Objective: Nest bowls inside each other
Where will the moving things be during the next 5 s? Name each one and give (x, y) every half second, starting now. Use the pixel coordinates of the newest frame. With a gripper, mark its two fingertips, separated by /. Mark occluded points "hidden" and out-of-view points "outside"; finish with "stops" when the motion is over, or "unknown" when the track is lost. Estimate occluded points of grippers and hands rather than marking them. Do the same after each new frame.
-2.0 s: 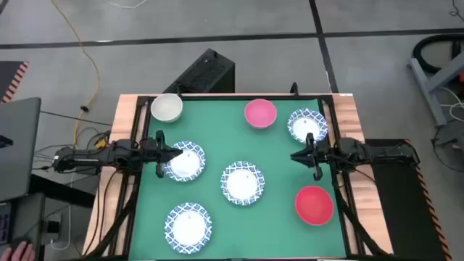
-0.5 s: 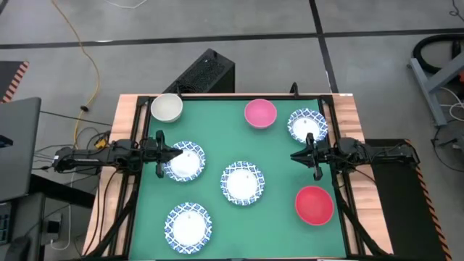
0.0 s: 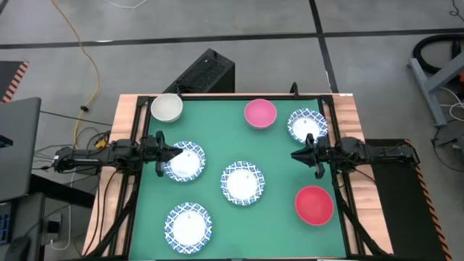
robot's left gripper: (183, 151)/(183, 151) (174, 134)/(174, 134) (174, 135)/(174, 135) (181, 144)/(183, 150) (179, 146)/(183, 153) (175, 144)/(179, 150) (171, 136)/(176, 141) (172, 138)/(176, 143) (173, 141)/(178, 145) (179, 151)/(183, 155) (182, 155)/(182, 155)
robot's right gripper: (291, 157)/(291, 154) (298, 148)/(297, 145) (298, 137)/(298, 133) (281, 147)/(282, 137) stops

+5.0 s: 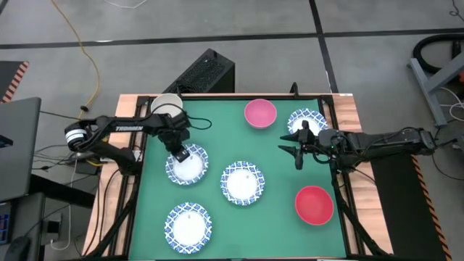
blue patterned paper plate: (187, 164) (196, 157) (211, 157) (225, 158) (237, 168) (238, 178) stops
robot's left gripper: (182, 155)/(182, 155) (189, 149)/(189, 149) (205, 149)/(205, 149) (217, 152)/(217, 152) (228, 160)/(228, 160) (231, 165)/(231, 165) (231, 167)/(231, 167) (231, 166)/(231, 166) (232, 162)/(235, 168) (231, 152)/(233, 158) (232, 153)/(235, 159)

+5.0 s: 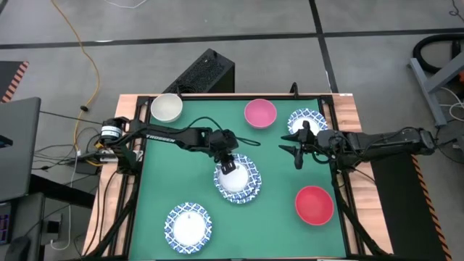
blue patterned paper plate: (235, 176) (235, 176) (233, 178) (238, 179) (240, 182) (237, 183) (238, 188) stops
robot's left gripper: (232, 153)/(235, 159) (235, 154)/(237, 160) (234, 160)/(234, 160) (239, 163)/(239, 163) (241, 164)/(241, 164) (239, 165)/(239, 165) (239, 170)/(239, 170) (239, 169)/(239, 170) (236, 164)/(237, 171) (237, 154)/(237, 162) (232, 142)/(231, 152)
robot's right gripper: (279, 146)/(281, 138) (279, 146)/(281, 138) (279, 146)/(281, 138) (279, 146)/(281, 138) (279, 146)/(281, 138) (279, 147)/(281, 138) (279, 147)/(281, 139) (279, 147)/(281, 139) (279, 147)/(282, 139) (288, 139)/(293, 132) (292, 139)/(296, 134)

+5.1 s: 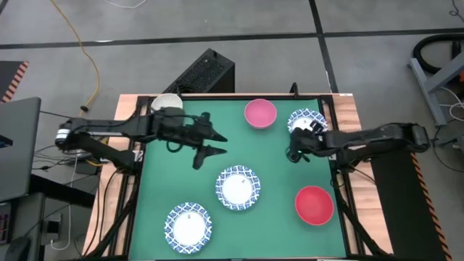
blue patterned paper plate: (307, 126) (307, 126) (307, 125) (305, 124) (302, 123) (276, 141) (251, 151) stops
robot's left gripper: (227, 141)/(226, 150) (218, 148)/(217, 156) (218, 148)/(217, 157) (217, 146)/(216, 154) (217, 143)/(217, 152) (217, 148)/(218, 156) (227, 158)/(227, 165) (229, 147)/(231, 152) (229, 144)/(231, 148) (231, 145)/(231, 146) (231, 144)/(231, 144)
robot's right gripper: (293, 139)/(296, 134) (295, 139)/(298, 133) (294, 141)/(299, 133) (299, 139)/(300, 137) (293, 139)/(293, 139) (278, 159)/(278, 159) (259, 169)/(259, 169) (257, 168)/(257, 168) (256, 168)/(256, 168) stops

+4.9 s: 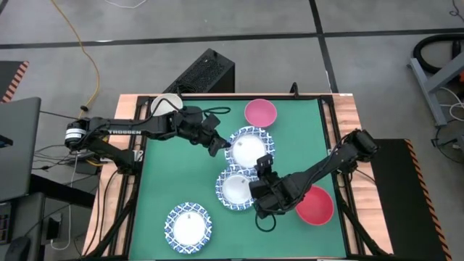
blue patterned paper plate: (250, 149) (248, 149) (249, 163) (241, 164) (237, 169) (237, 176) (238, 184) stops
robot's left gripper: (231, 145)/(231, 145) (230, 142)/(230, 142) (229, 156)/(229, 156) (221, 161)/(221, 161) (216, 175)/(216, 175) (222, 182)/(222, 182) (221, 183)/(221, 183) (220, 184)/(220, 184) (220, 184)/(220, 184) (219, 183)/(222, 184) (216, 183)/(220, 183)
robot's right gripper: (255, 168)/(254, 166) (258, 182)/(258, 173) (275, 195)/(278, 185) (276, 198)/(280, 189) (274, 195)/(278, 185) stops

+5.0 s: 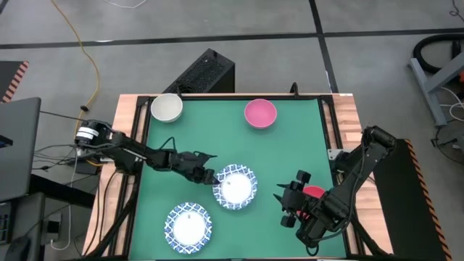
blue patterned paper plate: (188, 228) (188, 228) (188, 228) (188, 228) (188, 228) (188, 228) (188, 228) (188, 228) (188, 229) (204, 225) (224, 214)
robot's left gripper: (216, 183)/(220, 183) (216, 182)/(220, 183) (216, 177)/(220, 178) (202, 177)/(204, 181) (186, 185)/(186, 191) (181, 197)/(181, 204) (181, 203)/(181, 210) (179, 209)/(179, 215) (181, 214)/(181, 214) (193, 214)/(193, 215) (211, 210)/(211, 210)

